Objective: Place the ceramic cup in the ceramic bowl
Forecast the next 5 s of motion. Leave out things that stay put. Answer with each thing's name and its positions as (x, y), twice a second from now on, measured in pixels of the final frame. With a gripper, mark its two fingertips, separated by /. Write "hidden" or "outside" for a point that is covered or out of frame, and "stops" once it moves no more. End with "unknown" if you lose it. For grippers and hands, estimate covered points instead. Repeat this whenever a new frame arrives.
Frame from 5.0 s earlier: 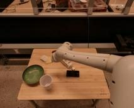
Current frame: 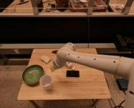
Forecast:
white ceramic cup: (46, 82) (46, 82) (46, 82) (46, 82) (46, 82) (47, 81) (47, 80) (47, 79) (47, 79) (48, 78) (48, 77)
robot's right gripper: (57, 68)/(50, 72) (56, 68)/(49, 73) (56, 71)/(50, 75) (57, 71)/(50, 76) (56, 71)/(48, 76) (53, 70)/(41, 79) (55, 72)/(43, 80) (59, 74)/(48, 81) (57, 76)/(49, 81) (55, 78)/(51, 81) (54, 74)/(50, 77)

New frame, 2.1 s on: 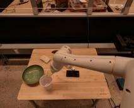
white ceramic cup: (46, 82) (47, 81) (47, 80) (47, 79) (47, 78) (48, 77) (48, 76) (47, 75) (46, 74) (45, 73) (44, 72)
robot's right gripper: (57, 70)/(47, 77) (53, 71)/(41, 79) (56, 73)/(44, 80) (60, 74)/(48, 81) (57, 76)/(49, 81) (55, 78)/(51, 80) (54, 74)/(50, 77) (53, 71)/(49, 74) (50, 69)/(46, 72) (50, 68)/(46, 70) (49, 66)/(45, 68)

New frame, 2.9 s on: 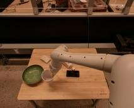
white ceramic cup: (48, 77) (47, 76) (46, 74) (45, 73) (44, 72) (43, 71) (42, 70) (41, 68) (40, 67) (39, 66) (38, 65)
robot's right gripper: (54, 74)/(50, 77) (52, 73)/(49, 75) (50, 69)/(46, 71) (50, 68)/(46, 70) (49, 66)/(45, 68) (49, 64)/(45, 65) (46, 64)/(42, 65) (47, 63)/(43, 65) (47, 64)/(43, 65) (45, 64)/(40, 65) (44, 64)/(40, 65)

